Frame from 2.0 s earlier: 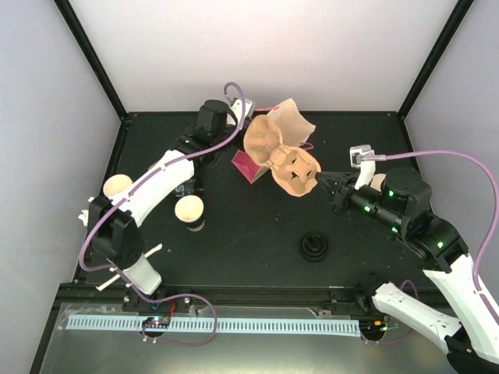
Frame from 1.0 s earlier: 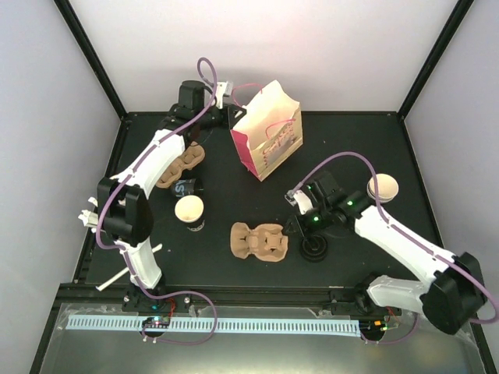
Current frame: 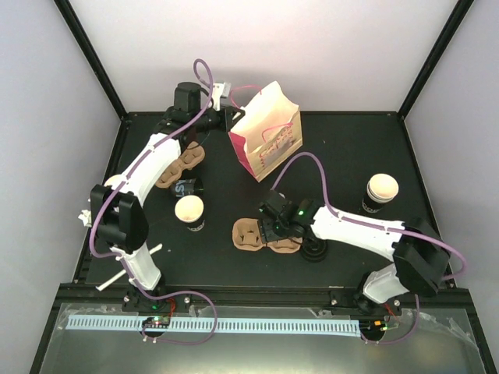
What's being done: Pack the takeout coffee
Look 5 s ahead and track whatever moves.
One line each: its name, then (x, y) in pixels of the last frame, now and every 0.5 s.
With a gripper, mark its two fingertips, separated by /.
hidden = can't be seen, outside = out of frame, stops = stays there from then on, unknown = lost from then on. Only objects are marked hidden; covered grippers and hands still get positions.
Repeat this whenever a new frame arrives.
brown pulp cup carrier: (267, 236) (267, 236) (267, 235) (279, 195) (305, 150) (279, 157) (275, 170) (271, 181) (270, 189) (270, 193) (270, 197)
paper bag with pink handles: (266, 133) (268, 133) (265, 130) (264, 135) (263, 154) (267, 177) (267, 182) (267, 185) (269, 185) (270, 190) (272, 193)
left gripper: (245, 111)/(244, 115) (248, 112)/(247, 115) (245, 111)/(244, 114) (248, 119)/(246, 123) (255, 140)/(254, 143) (248, 157)/(247, 161) (252, 161)/(250, 164) (255, 163)/(253, 166) (257, 164)/(255, 167) (261, 169)/(259, 172) (263, 169)/(261, 172)
right gripper: (262, 229)/(265, 244) (260, 230)/(262, 245) (263, 233)/(263, 242) (282, 193)/(283, 200) (309, 149)/(309, 156) (286, 152)/(287, 157) (281, 165)/(282, 170) (277, 176)/(278, 181) (273, 182)/(275, 188) (271, 188)/(272, 195) (270, 193)/(271, 200)

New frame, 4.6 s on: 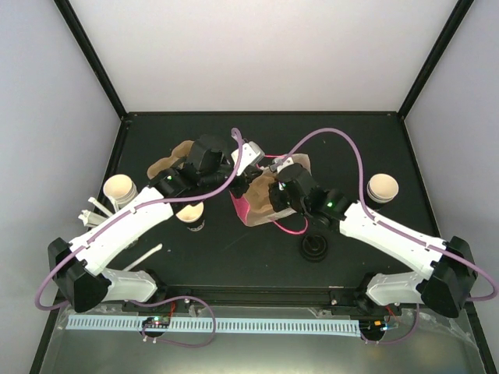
paper bag with pink handles: (271, 191) (272, 194) (273, 197) (274, 201) (277, 203) (276, 203) (273, 202) (270, 201) (269, 207) (270, 215) (266, 208)
left gripper: (262, 171)/(260, 174) (263, 168)/(261, 171) (264, 167)/(263, 170) (265, 170)/(263, 173) (264, 178)/(262, 181) (263, 181)/(262, 184) (262, 180)/(261, 183) (261, 179)/(260, 183) (261, 189)/(259, 192) (261, 203)/(260, 206) (261, 203)/(260, 206)
right gripper: (270, 189)/(271, 196) (270, 195)/(271, 202) (266, 199)/(268, 207) (262, 201)/(265, 209) (261, 203)/(264, 211) (261, 204)/(263, 212) (260, 204)/(262, 212) (259, 203)/(261, 211) (259, 210)/(260, 218) (258, 219)/(260, 228) (256, 214)/(257, 223)

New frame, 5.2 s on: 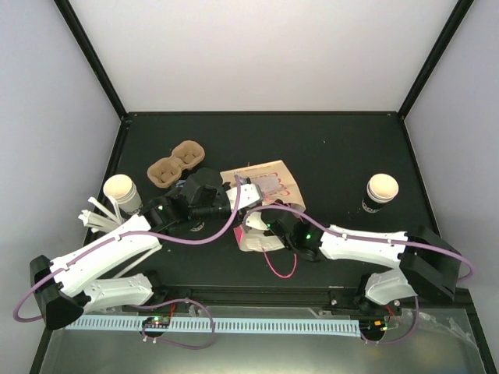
paper bag with pink handles: (264, 206) (267, 209) (270, 212) (272, 216) (275, 220) (275, 223) (275, 223) (271, 221) (268, 219) (266, 216) (265, 213)
right gripper: (255, 211)/(257, 221) (257, 214)/(277, 213) (258, 214)/(275, 212) (258, 213)/(273, 211) (259, 215)/(272, 212) (261, 217)/(273, 214) (262, 217)/(275, 214) (259, 216)/(271, 213) (255, 215)/(268, 211) (253, 214)/(266, 210) (253, 212)/(266, 208)

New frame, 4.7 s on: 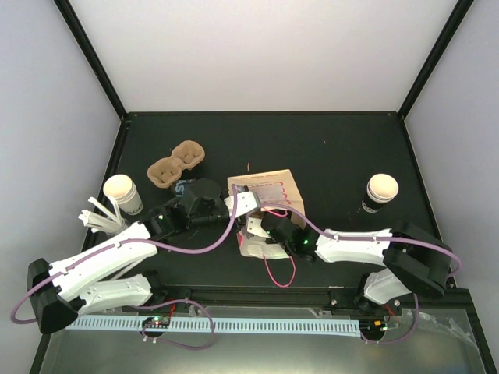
paper bag with pink handles: (267, 213) (264, 212) (262, 210) (261, 207) (260, 205) (271, 212) (275, 208) (272, 195) (270, 182) stops
left gripper: (260, 208)/(259, 211) (259, 207)/(257, 210) (257, 206)/(255, 209) (255, 205)/(253, 208) (254, 204)/(252, 207) (259, 197)/(257, 201) (263, 185)/(262, 188) (262, 168)/(260, 171) (254, 152)/(253, 157) (242, 150)/(236, 161) (207, 178)/(205, 196)
right gripper: (254, 213)/(267, 210) (252, 210)/(265, 206) (250, 207)/(262, 203) (248, 205)/(260, 199) (247, 202)/(260, 197) (255, 206)/(262, 212) (261, 208)/(264, 219) (274, 193)/(279, 204) (304, 159)/(310, 174) (327, 180)/(330, 199) (315, 228)/(324, 232)

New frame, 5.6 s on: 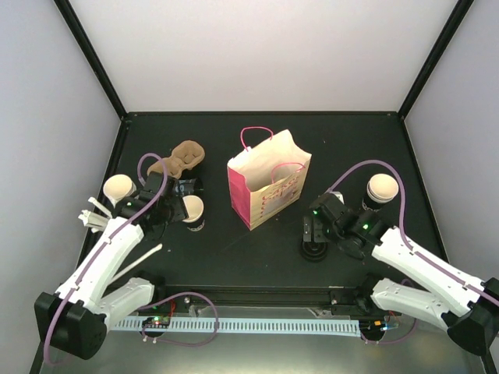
black paper coffee cup: (190, 213) (190, 213) (210, 224) (240, 244) (257, 249) stops
left gripper: (184, 200)/(188, 216) (186, 202)/(189, 216) (199, 218)/(200, 227) (229, 238)/(227, 246) (244, 237)/(242, 246) (230, 224)/(229, 237) (223, 220)/(223, 236) (230, 230)/(228, 247) stops
right gripper: (306, 242)/(320, 242) (304, 245)/(319, 245) (295, 253)/(309, 253) (287, 259)/(298, 258) (284, 261)/(295, 260) (278, 265)/(288, 262) (279, 265)/(291, 262) (295, 257)/(312, 254) (296, 257)/(314, 254) stops

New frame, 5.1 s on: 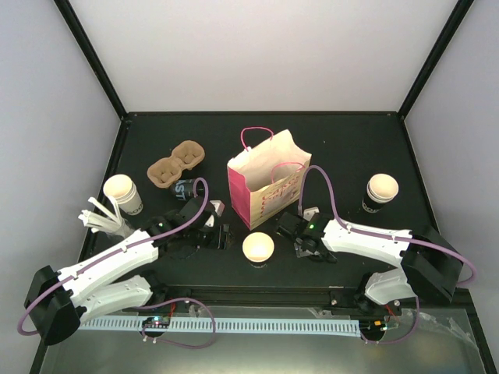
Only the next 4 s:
black plastic lid: (313, 246) (313, 246) (310, 244) (304, 239) (273, 245) (262, 248) (258, 249) stops
left gripper: (233, 231)/(232, 248) (233, 231)/(232, 248) (235, 231)/(233, 248) (238, 231)/(236, 248) (235, 232)/(232, 249) (238, 236)/(235, 252) (241, 237)/(238, 253) (244, 237)/(241, 254) (247, 236)/(244, 255)
right gripper: (298, 256)/(317, 254) (298, 256)/(316, 253) (295, 253)/(312, 253) (291, 248)/(306, 252) (262, 251)/(276, 260) (253, 253)/(267, 262) (249, 255)/(263, 265) stops

